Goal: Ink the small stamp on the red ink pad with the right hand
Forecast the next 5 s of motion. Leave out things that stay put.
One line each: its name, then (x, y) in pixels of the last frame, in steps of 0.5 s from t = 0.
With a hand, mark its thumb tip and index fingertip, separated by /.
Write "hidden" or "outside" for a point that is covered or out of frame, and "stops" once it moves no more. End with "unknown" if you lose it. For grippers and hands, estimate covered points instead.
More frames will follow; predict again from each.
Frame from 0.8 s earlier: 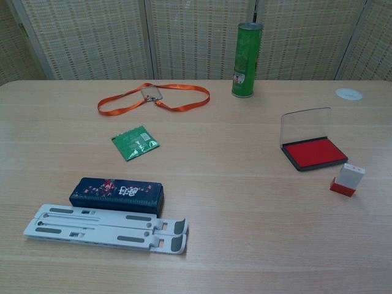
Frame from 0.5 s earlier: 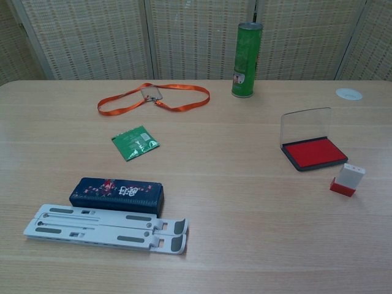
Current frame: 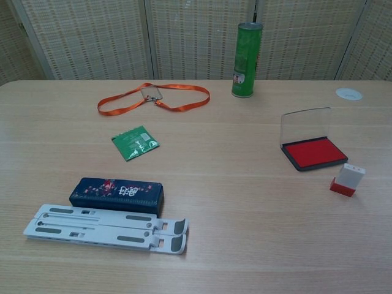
small white and red stamp: (347, 180) (347, 180) (347, 180) (347, 180) (347, 180) (346, 180) (346, 180) (347, 174) (348, 164) (353, 149) (350, 141)
right robot hand: outside (391, 157)/(342, 129) (380, 177)/(330, 155) (366, 181)/(321, 162) (365, 182)/(321, 162) (361, 183)/(328, 167) (359, 184)/(337, 171) (360, 179)/(341, 165) (360, 169)/(342, 154) (364, 153)/(346, 139) (360, 144)/(343, 132)

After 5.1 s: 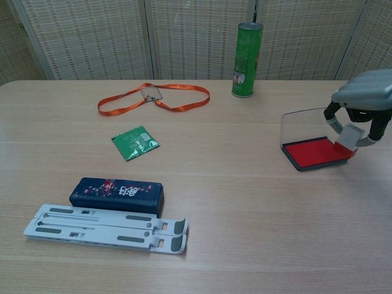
small white and red stamp: (349, 141) (329, 143) (328, 146) (330, 148) (337, 156) (338, 170) (333, 178) (332, 180) (340, 183) stops
right robot hand: (358, 143)/(341, 132) (337, 146)/(323, 135) (335, 151)/(321, 139) (337, 153)/(323, 141) (346, 161)/(330, 148) (348, 176)/(330, 162) (342, 185)/(325, 171) (342, 185)/(324, 172) (353, 190)/(319, 172) (370, 178)/(312, 140) (380, 168)/(307, 116)

